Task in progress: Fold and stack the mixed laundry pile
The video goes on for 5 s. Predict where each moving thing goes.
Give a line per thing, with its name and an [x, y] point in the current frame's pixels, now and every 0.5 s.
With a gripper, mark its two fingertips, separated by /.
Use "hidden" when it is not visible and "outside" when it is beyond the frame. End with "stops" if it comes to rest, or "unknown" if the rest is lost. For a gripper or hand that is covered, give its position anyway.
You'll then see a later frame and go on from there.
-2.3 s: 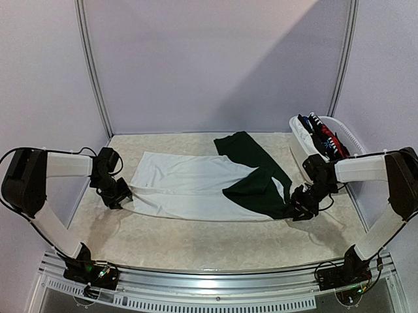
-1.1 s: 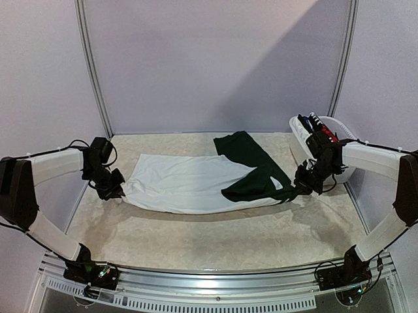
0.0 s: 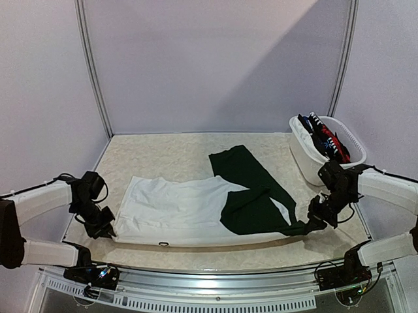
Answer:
robot's left gripper: [114, 236]/[114, 235] [112, 240]/[113, 239] [98, 234]/[110, 221] [145, 175]/[157, 172] [220, 178]/[226, 180] [227, 192]/[232, 195] [227, 193]/[232, 196] [230, 194]/[231, 195] [228, 190]/[228, 190] [219, 188]/[219, 188] [199, 178]/[209, 182]
robot's right gripper: [306, 229]/[306, 229] [304, 241]/[304, 241] [301, 225]/[313, 231] [284, 186]/[299, 193] [288, 189]/[302, 196] [297, 197]/[312, 205] [298, 199]/[313, 206] [298, 201]/[313, 208] [298, 203]/[313, 211] [298, 203]/[313, 210] [286, 186]/[301, 192]

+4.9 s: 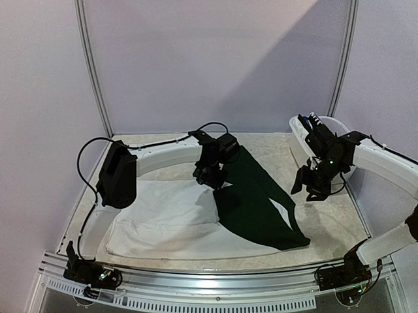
robot's left gripper: [207, 183]/[214, 186] [162, 174]/[176, 180] [133, 181]/[147, 184] [118, 185]/[132, 188] [112, 190]/[127, 192] [117, 191]/[131, 193] [119, 189]/[133, 192] [119, 186]/[133, 188] [115, 178]/[124, 177] [120, 183]/[125, 182] [121, 181]/[127, 181]
robot's right gripper: [292, 193]/[307, 200] [267, 164]/[281, 170] [245, 135]/[259, 139] [244, 123]/[257, 129] [241, 136]/[252, 143] [239, 142]/[248, 149] [235, 149]/[240, 153] [239, 154]/[239, 154] [239, 148]/[239, 148] [238, 126]/[238, 126] [236, 134]/[236, 134]

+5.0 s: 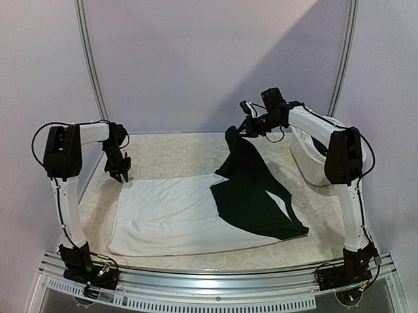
white and dark green T-shirt: [203, 208] [203, 208] [203, 208] [203, 209] [202, 210] [202, 214] [202, 219] [202, 221] stops
robot's left gripper: [121, 181]/[127, 181] [124, 180]/[128, 180] [127, 181]/[127, 181] [123, 178]/[123, 178] [120, 183]/[120, 183] [118, 188]/[118, 188] [118, 196]/[118, 196] [116, 202]/[116, 202] [115, 213]/[115, 213] [115, 216]/[116, 216] [114, 217]/[115, 217]
robot's right gripper: [236, 134]/[236, 134] [237, 134]/[237, 134] [238, 134]/[238, 134] [246, 139]/[246, 139] [255, 149]/[255, 148] [266, 165]/[266, 165] [272, 175]/[272, 175] [276, 188]/[276, 188] [279, 202]/[279, 202] [278, 212]/[279, 212] [280, 217]/[280, 217]

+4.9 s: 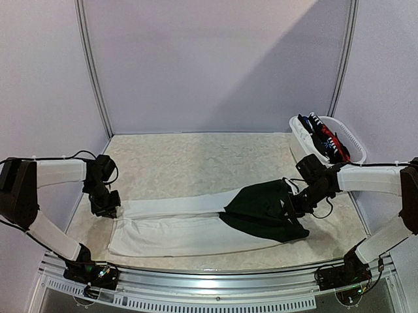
robot's left gripper: [114, 217]/[116, 216] [115, 216]/[116, 216] [115, 214]/[116, 214] [112, 210]/[115, 210] [104, 205]/[113, 204] stops
robot's right gripper: [280, 217]/[280, 217] [278, 216]/[278, 216] [280, 228]/[280, 228] [279, 232]/[288, 233] [270, 206]/[283, 208] [263, 210]/[274, 212] [265, 214]/[267, 214] [256, 215]/[256, 215] [250, 230]/[250, 230] [246, 222]/[246, 222] [247, 217]/[248, 216]

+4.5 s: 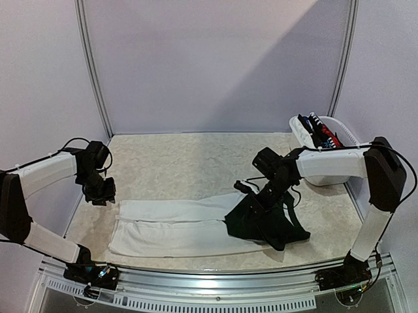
white and dark green T-shirt: [205, 225] [205, 225] [205, 224] [205, 224] [203, 223] [196, 218] [188, 210] [191, 209] [210, 214] [223, 217] [223, 217]
robot's left gripper: [107, 204]/[115, 202] [107, 204]/[115, 202] [114, 199]/[122, 197] [147, 199]/[156, 200] [154, 206]/[162, 208] [150, 209]/[158, 211] [148, 213]/[156, 213] [160, 224]/[169, 222] [208, 235]/[217, 234] [200, 224]/[213, 224] [166, 217]/[180, 221]
robot's right gripper: [246, 221]/[246, 221] [248, 216]/[249, 215] [259, 207]/[266, 204] [273, 229]/[280, 228] [269, 236]/[273, 236] [258, 223]/[261, 224] [240, 190]/[243, 190] [234, 175]/[237, 176] [243, 163]/[246, 164] [243, 156]/[249, 159] [250, 140]/[260, 144]

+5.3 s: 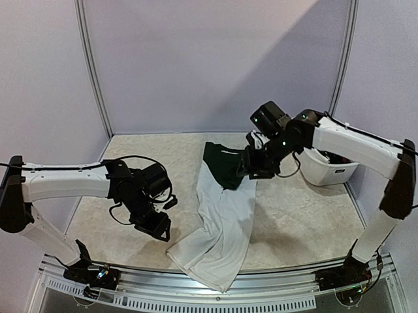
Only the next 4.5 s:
white and dark green T-shirt: [223, 217] [223, 217] [220, 218] [211, 220] [207, 223] [208, 224] [209, 226] [213, 219] [215, 208] [214, 203]
robot's left gripper: [157, 235]/[169, 240] [168, 250]/[173, 252] [163, 261]/[163, 261] [148, 271]/[148, 271] [147, 277]/[147, 277] [148, 274]/[148, 274] [141, 268]/[141, 268] [147, 250]/[147, 250] [161, 224]/[161, 224] [172, 203]/[172, 203]
robot's right gripper: [238, 173]/[251, 176] [253, 215]/[267, 219] [258, 234]/[272, 238] [220, 270]/[234, 273] [203, 287]/[214, 290] [211, 292]/[211, 292] [214, 295]/[215, 295] [223, 281]/[224, 281] [230, 243]/[230, 243] [239, 222]/[240, 223]

